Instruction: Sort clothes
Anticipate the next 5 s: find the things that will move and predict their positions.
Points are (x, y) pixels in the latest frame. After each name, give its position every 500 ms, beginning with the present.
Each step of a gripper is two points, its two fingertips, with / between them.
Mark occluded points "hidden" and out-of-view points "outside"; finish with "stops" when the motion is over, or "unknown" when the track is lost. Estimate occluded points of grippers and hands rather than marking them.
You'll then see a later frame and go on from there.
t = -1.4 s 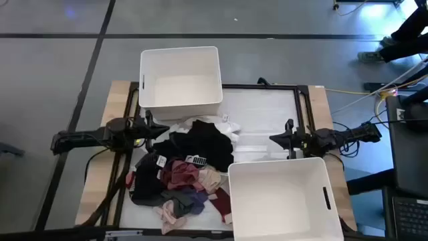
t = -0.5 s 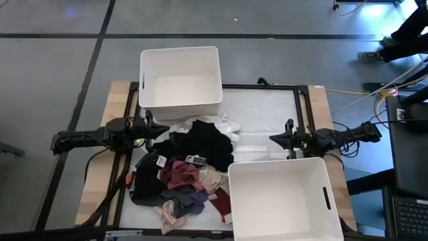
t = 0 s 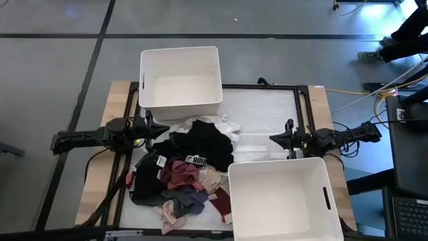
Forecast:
robot's right gripper: (269, 139)/(269, 139) (269, 139)/(269, 139) (269, 139)/(269, 139) (269, 139)/(269, 139) (269, 139)/(269, 139) (269, 137)/(269, 137) (273, 129)/(273, 129) (276, 119)/(276, 118) (256, 113)/(256, 113) (222, 122)/(223, 118) (210, 139)/(211, 124)

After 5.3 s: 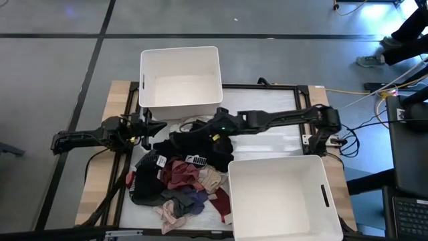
black socks: (204, 143) (204, 143) (204, 143) (204, 142) (205, 132) (206, 107) (209, 79) (199, 65) (191, 77) (199, 93) (197, 95)
robot's right gripper: (207, 140)/(209, 126) (205, 144)/(206, 132) (206, 141)/(206, 138) (205, 133)/(205, 133) (205, 111)/(205, 111) (206, 78)/(206, 78) (217, 45)/(217, 44) (197, 23)/(197, 23) (192, 59)/(192, 59) (194, 81)/(195, 79) (191, 89)/(196, 82)

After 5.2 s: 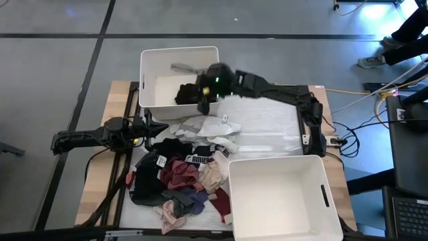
navy underwear with logo waistband: (203, 155) (203, 155) (203, 155) (203, 155) (203, 155) (203, 155) (203, 155) (202, 153) (201, 149) (200, 145) (199, 129)
salmon pink garment: (201, 175) (201, 175) (201, 175) (201, 175) (201, 175) (201, 175) (201, 175) (203, 171) (206, 163) (209, 156) (210, 162)
robot's right gripper: (189, 102)/(192, 92) (200, 149)/(197, 138) (207, 143)/(207, 133) (209, 140)/(209, 131) (209, 134)/(209, 134) (212, 154)/(211, 145) (210, 162)/(207, 153) (205, 152)/(204, 151) (197, 133)/(197, 132) (195, 111)/(195, 111) (202, 94)/(202, 94)

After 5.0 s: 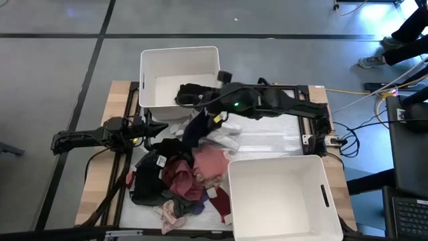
navy underwear with logo waistband: (199, 129) (223, 138) (246, 147) (266, 158) (273, 170) (266, 180) (254, 190) stops
robot's left gripper: (168, 125)/(168, 126) (168, 126)/(168, 126) (168, 126)/(168, 126) (168, 125)/(168, 126) (168, 125)/(168, 126) (168, 125)/(168, 125) (167, 127)/(167, 127) (171, 132)/(171, 132) (182, 135)/(182, 135) (193, 127)/(193, 129) (164, 129)/(165, 140)
robot's right gripper: (202, 94)/(202, 94) (227, 90)/(227, 89) (258, 117)/(258, 116) (279, 146)/(279, 145) (290, 150)/(290, 150) (273, 168)/(273, 167) (265, 180)/(265, 180) (270, 179)/(271, 174) (258, 165)/(260, 153) (236, 120)/(237, 109) (226, 124)/(225, 113)

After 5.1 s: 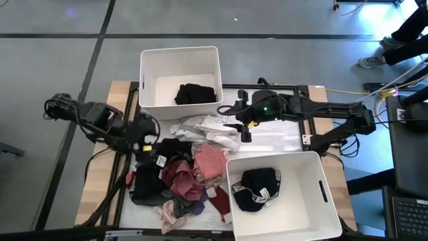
black socks with white label: (149, 178) (149, 178) (149, 178) (150, 178) (151, 174) (159, 157) (166, 127) (167, 95) (165, 70) (173, 66) (179, 88)
robot's left gripper: (158, 136)/(159, 147) (146, 158)/(148, 168) (147, 162)/(148, 171) (149, 169)/(149, 169) (155, 165)/(155, 165) (162, 129)/(162, 129) (156, 89)/(156, 89) (151, 52)/(151, 52) (146, 16)/(146, 16) (167, 14)/(167, 14) (175, 54)/(175, 54)
robot's right gripper: (223, 125)/(222, 114) (219, 132)/(218, 121) (216, 134)/(215, 123) (212, 141)/(212, 130) (208, 142)/(208, 131) stops

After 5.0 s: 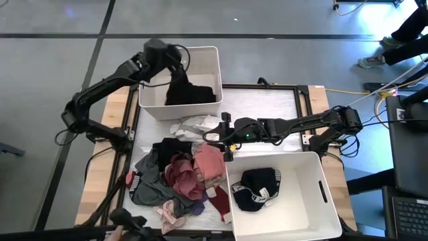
white garment: (207, 131) (207, 131) (207, 131) (207, 131) (207, 131) (207, 131) (207, 131) (207, 131) (207, 131) (203, 127) (196, 116)
robot's left gripper: (175, 54)/(175, 54) (169, 60)/(172, 64) (170, 86)/(172, 92) (160, 130)/(161, 136) (161, 154)/(162, 160) (183, 137)/(184, 144) (198, 124)/(199, 130) (202, 124)/(202, 130) (202, 126)/(202, 126) (196, 111)/(196, 111) (179, 78)/(179, 78)

